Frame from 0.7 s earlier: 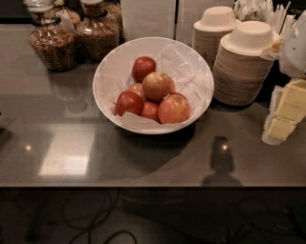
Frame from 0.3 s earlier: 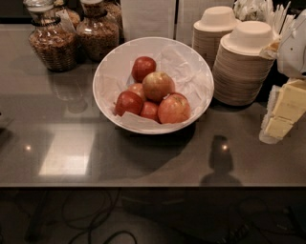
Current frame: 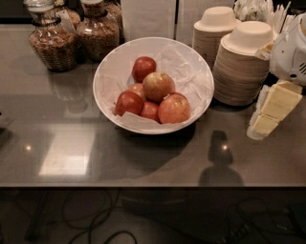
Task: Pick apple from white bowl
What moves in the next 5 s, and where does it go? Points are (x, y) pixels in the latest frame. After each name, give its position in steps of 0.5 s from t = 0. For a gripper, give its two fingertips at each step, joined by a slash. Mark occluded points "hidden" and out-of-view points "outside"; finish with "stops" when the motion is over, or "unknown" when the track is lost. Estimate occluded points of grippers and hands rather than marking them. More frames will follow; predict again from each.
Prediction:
robot gripper with yellow fingers: (255, 137)/(256, 55) (243, 129)/(251, 50) (227, 123)/(238, 48) (208, 117)/(221, 47) (188, 111)/(204, 47) (173, 107)/(189, 46) (163, 103)/(178, 48) (156, 101)/(170, 51) (151, 101)/(164, 55) (149, 107)/(161, 62) (147, 109)/(159, 66)

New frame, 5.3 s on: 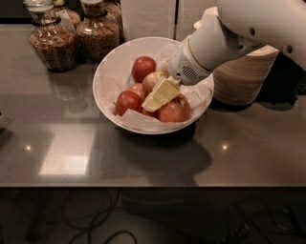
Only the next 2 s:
yellow-red apple: (158, 87) (158, 87) (157, 87) (159, 84) (162, 73)
robot gripper with yellow fingers: (147, 109)/(158, 67) (150, 102)/(159, 71) (151, 100)/(159, 73) (152, 97)/(160, 70) (155, 87)/(164, 58)

